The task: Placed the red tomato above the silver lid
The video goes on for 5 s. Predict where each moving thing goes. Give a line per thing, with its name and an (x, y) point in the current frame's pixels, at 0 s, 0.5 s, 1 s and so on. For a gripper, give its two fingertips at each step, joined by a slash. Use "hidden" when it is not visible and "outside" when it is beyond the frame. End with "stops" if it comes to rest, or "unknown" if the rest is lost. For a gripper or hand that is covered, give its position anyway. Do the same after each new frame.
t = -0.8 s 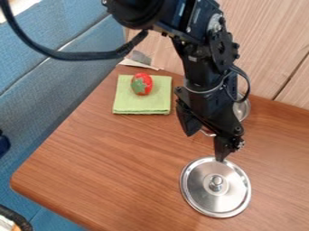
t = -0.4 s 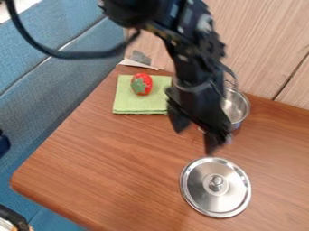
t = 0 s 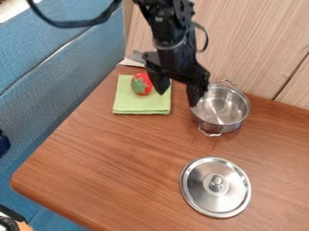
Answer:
red toy tomato: (142, 84) (142, 84) (141, 84) (140, 84) (138, 84) (150, 66) (186, 70) (226, 108) (239, 141) (245, 149) (248, 150)
black robot gripper: (162, 94)/(192, 106) (148, 88)/(178, 99) (135, 82)/(164, 91) (128, 81)/(154, 90) (124, 85)/(147, 93) (137, 68)/(161, 75) (172, 71)/(198, 81) (210, 106)/(236, 122) (225, 136)/(247, 158) (229, 140)/(252, 162) (228, 121)/(256, 144)

